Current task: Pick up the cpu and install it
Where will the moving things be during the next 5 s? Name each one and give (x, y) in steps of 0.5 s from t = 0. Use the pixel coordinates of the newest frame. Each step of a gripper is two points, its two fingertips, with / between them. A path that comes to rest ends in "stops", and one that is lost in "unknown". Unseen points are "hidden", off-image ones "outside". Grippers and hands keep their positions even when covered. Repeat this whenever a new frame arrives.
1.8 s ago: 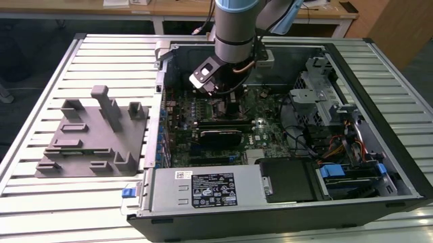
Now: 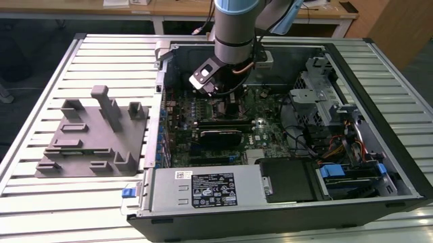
gripper: (228, 118)/(226, 106) (228, 118)/(226, 106) (228, 119)/(226, 106) (228, 119)/(226, 106) (228, 119)/(226, 105) (228, 118)/(226, 104) (228, 116)/(226, 102) (228, 116)/(226, 102) (228, 114)/(227, 104) (228, 111)/(227, 107) (227, 109)/(227, 109)

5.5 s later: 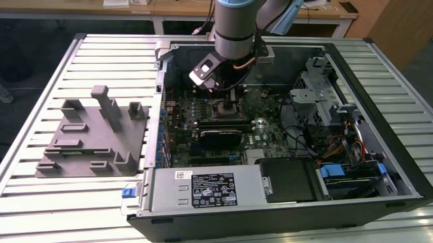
gripper: (227, 110)/(227, 109) (227, 110)/(227, 110) (227, 111)/(227, 110) (227, 111)/(227, 111) (227, 111)/(227, 111) (227, 111)/(227, 111) (227, 110)/(227, 110) (228, 106)/(228, 106) (229, 102)/(229, 102) stops

